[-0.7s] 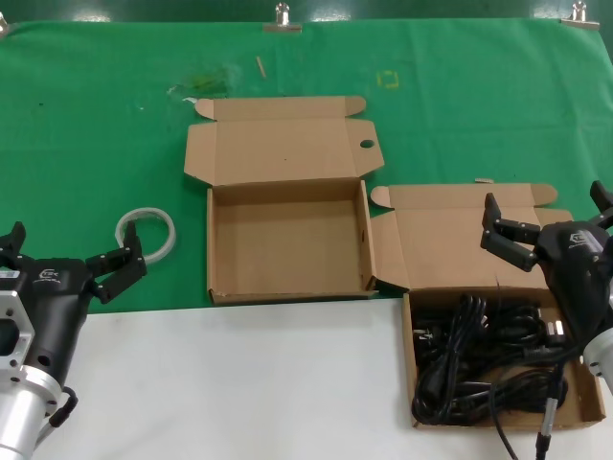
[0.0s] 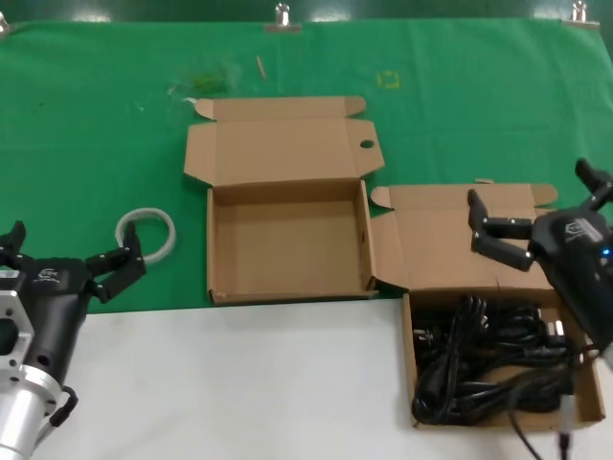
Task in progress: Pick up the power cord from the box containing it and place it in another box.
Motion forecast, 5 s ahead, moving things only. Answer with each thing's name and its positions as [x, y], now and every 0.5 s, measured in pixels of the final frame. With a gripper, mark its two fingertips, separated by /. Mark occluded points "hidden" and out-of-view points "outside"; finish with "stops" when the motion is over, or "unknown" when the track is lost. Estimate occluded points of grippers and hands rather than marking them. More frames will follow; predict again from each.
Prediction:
bundled black power cord: [450, 360] [450, 360] [450, 360] [450, 360] [450, 358] [447, 354] [424, 311] [347, 211] [287, 220] [296, 237] [298, 244]
robot's left gripper: [29, 213]/[135, 217] [37, 210]/[131, 214] [45, 207]/[125, 210] [78, 201]/[99, 202] [85, 200]/[93, 201] stops
robot's right gripper: [473, 201]/[577, 168] [471, 358]/[527, 262] [499, 383]/[508, 288] [473, 374]/[471, 287] [462, 367]/[459, 302] [457, 362]/[454, 331] [450, 324]/[448, 311] [357, 212]/[357, 200] [302, 227]/[301, 214] [314, 232]/[313, 209] [313, 141]/[339, 79]

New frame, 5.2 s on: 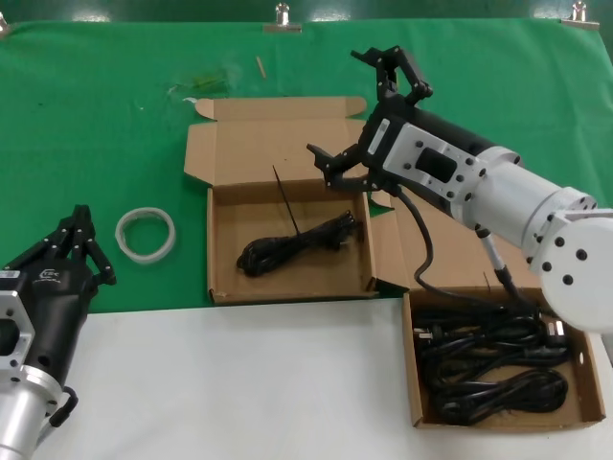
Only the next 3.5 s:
robot's left gripper: [85, 200]/[93, 201] [74, 201]/[102, 202] [60, 203]/[114, 205] [53, 205]/[120, 208] [42, 208]/[127, 212] [29, 213]/[135, 217] stops
robot's right gripper: [313, 145]/[348, 70] [319, 160]/[381, 73] [344, 163]/[425, 88] [386, 168]/[480, 113] [441, 183]/[540, 152] [481, 202]/[582, 187] stops

